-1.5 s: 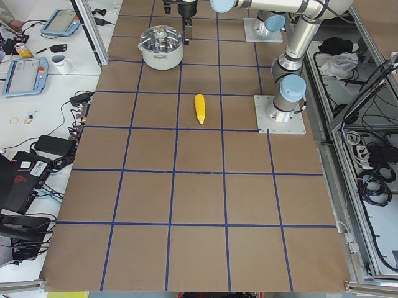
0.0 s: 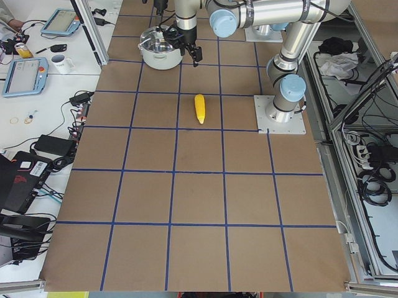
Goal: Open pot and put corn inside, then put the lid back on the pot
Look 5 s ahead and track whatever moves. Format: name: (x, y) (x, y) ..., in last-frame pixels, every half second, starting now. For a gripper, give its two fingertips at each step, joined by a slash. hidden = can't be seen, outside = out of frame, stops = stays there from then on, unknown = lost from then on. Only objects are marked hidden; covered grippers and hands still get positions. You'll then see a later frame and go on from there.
yellow corn cob: (200, 109) (200, 109) (200, 109) (200, 109) (200, 109) (200, 109) (200, 109) (200, 109) (196, 104) (191, 96) (179, 78)
glass pot lid: (161, 39) (161, 38) (160, 33) (161, 26) (172, 2) hidden hidden hidden hidden hidden hidden
robot's left gripper: (197, 68)/(183, 59) (202, 75)/(186, 70) (202, 80)/(185, 80) (205, 90)/(189, 91) (210, 98)/(194, 100) (207, 103)/(191, 104) (212, 104)/(196, 105) (208, 106)/(194, 107) (207, 108)/(199, 109) (200, 97)/(192, 99) (184, 69)/(177, 70)
robot's right gripper: (157, 33)/(159, 24) (157, 36)/(159, 27) (158, 35)/(159, 30) (157, 21)/(158, 16) outside outside stops

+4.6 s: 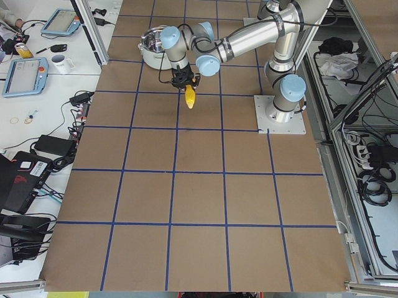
yellow corn cob: (190, 94) (177, 74) (164, 53) (152, 35) (155, 35) (157, 36) (160, 37) (161, 42) (163, 47) stops
robot's left gripper: (195, 92)/(188, 93) (183, 64)/(176, 65) (169, 44)/(162, 44) (156, 35)/(150, 35) (161, 33)/(155, 32) (164, 37)/(158, 36) (163, 38)/(158, 38) (165, 36)/(156, 35) (168, 31)/(153, 29) (167, 26)/(152, 20) (165, 39)/(151, 30)

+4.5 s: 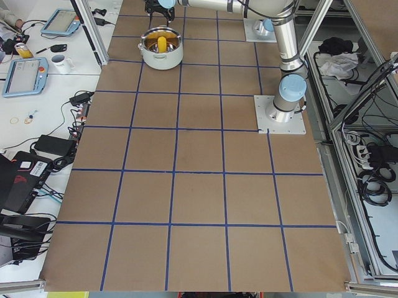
glass pot lid: hidden hidden (158, 30) (159, 33) (160, 37) stops
robot's left gripper: (167, 26)/(152, 21) (165, 38)/(150, 29) (173, 51)/(164, 37) (176, 52)/(173, 38) (176, 54)/(172, 42) (178, 46)/(176, 34) (191, 44)/(189, 32) (194, 40)/(192, 28) (195, 39)/(193, 27) (195, 37)/(193, 25) (195, 36)/(194, 24)
robot's right gripper: outside outside (157, 21)/(158, 16) (154, 30)/(155, 26) (156, 32)/(158, 27) (156, 32)/(158, 28) (157, 33)/(158, 28) (157, 33)/(159, 29) stops

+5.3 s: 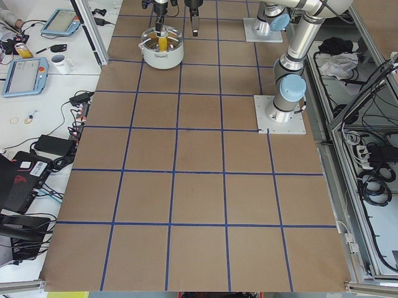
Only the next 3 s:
robot's right gripper: (159, 36)/(161, 30) (159, 30)/(162, 22) (174, 6)/outside outside outside stops

